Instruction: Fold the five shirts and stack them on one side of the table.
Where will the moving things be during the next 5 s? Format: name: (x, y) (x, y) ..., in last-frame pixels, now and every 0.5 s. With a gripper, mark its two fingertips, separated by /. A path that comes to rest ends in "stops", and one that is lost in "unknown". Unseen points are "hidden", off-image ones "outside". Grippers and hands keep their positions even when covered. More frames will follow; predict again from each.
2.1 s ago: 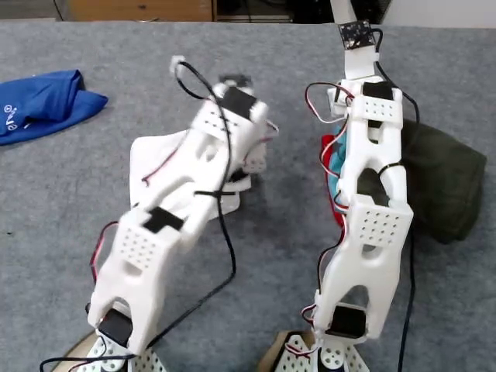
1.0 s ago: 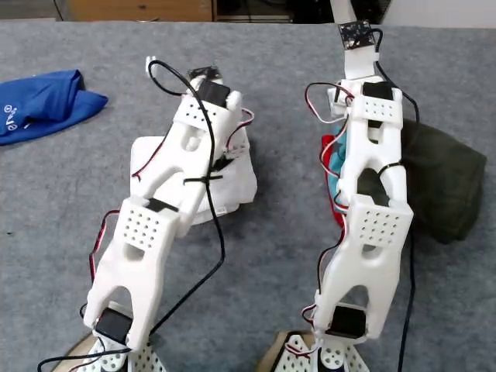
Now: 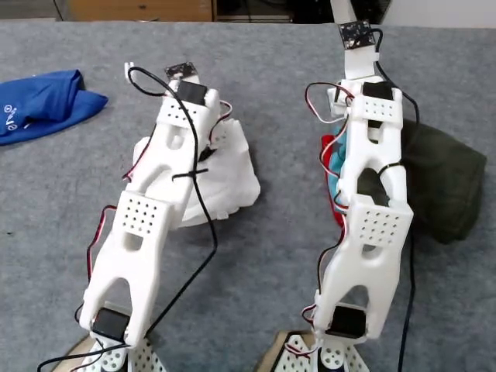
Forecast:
white folded shirt: (195, 177) (195, 177) (195, 178) (195, 179) (195, 180) (195, 180) (184, 177) stops
left gripper: (198, 162)/(192, 160) (215, 161)/(209, 160) (225, 164)/(219, 162) (229, 168)/(224, 166) (234, 172)/(229, 170) (162, 151)/(157, 150) (134, 157)/(129, 157) (137, 165)/(131, 165) (139, 173)/(134, 173) stops
right gripper: (346, 105)/(353, 105) (346, 105)/(353, 105) (346, 105)/(353, 105) (346, 105)/(353, 105) (346, 105)/(353, 105) (346, 105)/(353, 105) (336, 111)/(342, 110) (282, 128)/(288, 126) (229, 145)/(235, 142) (221, 133)/(227, 131) (218, 140)/(224, 137)

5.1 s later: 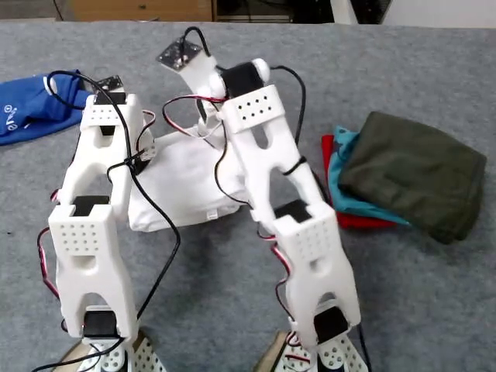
left gripper: (141, 174)/(136, 174) (141, 174)/(136, 174) (141, 174)/(136, 174) (141, 174)/(136, 174) (141, 174)/(136, 174) (141, 174)/(136, 174) (141, 174)/(136, 174) (141, 173)/(136, 173) (144, 166)/(132, 168) (133, 166)/(111, 172) (95, 191)/(70, 198)
right gripper: (218, 141)/(223, 139) (233, 181)/(239, 179) (246, 189)/(251, 186) (237, 152)/(243, 149) (227, 138)/(233, 136) (230, 147)/(235, 144) (232, 174)/(238, 172) (233, 184)/(239, 181) (236, 168)/(243, 165) (239, 179)/(249, 173) (239, 205)/(252, 196)

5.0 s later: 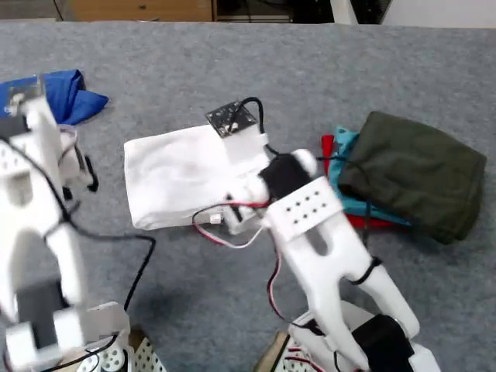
white folded shirt: (188, 176) (188, 176) (188, 176) (188, 178) (202, 167) (263, 147) (359, 143) (405, 150) (418, 166) (423, 173) (422, 175)
left gripper: (95, 191)/(70, 198) (88, 231)/(74, 237) (89, 234)/(77, 239) stops
right gripper: (239, 205)/(252, 196) (208, 197)/(238, 191) (198, 194)/(234, 186) (205, 193)/(227, 187) (226, 172)/(234, 168) (291, 142)/(298, 141) (391, 140)/(399, 141) (439, 150)/(446, 152) (452, 168)/(459, 171) (445, 185)/(459, 190) (423, 202)/(451, 209)

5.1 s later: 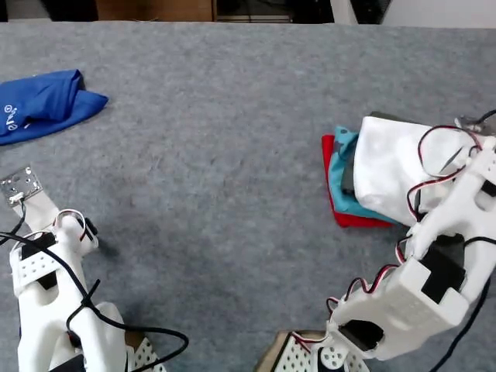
right gripper: (419, 205)/(449, 213) (393, 200)/(418, 204) (366, 195)/(387, 195) (339, 204)/(356, 202) (317, 219)/(328, 216) (314, 222)/(322, 220) (313, 226)/(320, 224) stops

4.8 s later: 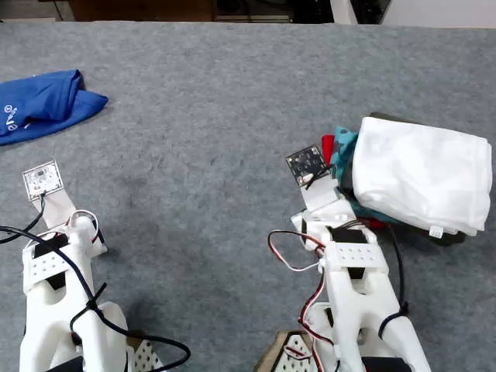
blue printed shirt: (33, 108) (33, 108) (33, 108) (33, 108) (33, 108) (33, 109) (33, 111) (44, 118) (71, 132) (136, 153) (167, 188)
left gripper: (95, 236)/(88, 239) (95, 236)/(88, 239) outside outside outside outside outside (42, 126)/(35, 131) (126, 111)/(120, 112) (211, 164)/(187, 157) (195, 151)/(155, 157)

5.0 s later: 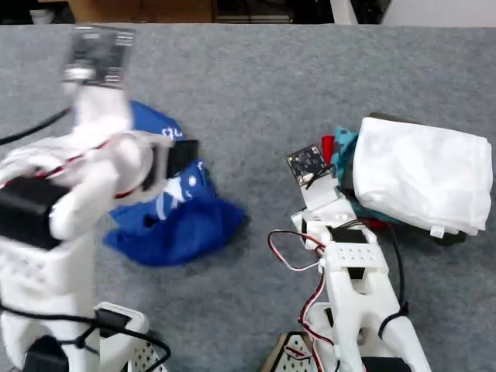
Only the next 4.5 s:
blue printed shirt: (167, 188) (170, 195) (170, 195) (158, 199) (124, 185) (86, 167) (48, 149) (53, 152) (48, 195) (43, 215)
left gripper: (195, 151)/(155, 157) (122, 157)/(88, 169) (135, 200)/(115, 214) (89, 197)/(82, 202) (56, 166)/(51, 170) (30, 131)/(26, 136) (4, 97)/(0, 102) (7, 50)/(2, 54) outside outside
right gripper: (313, 227)/(320, 225) (313, 227)/(320, 225) (313, 227)/(320, 225) (313, 227)/(320, 225) (313, 227)/(320, 225) (313, 227)/(320, 225) (313, 227)/(320, 225) (270, 226)/(277, 221) (195, 221)/(199, 213) (139, 235)/(143, 219)

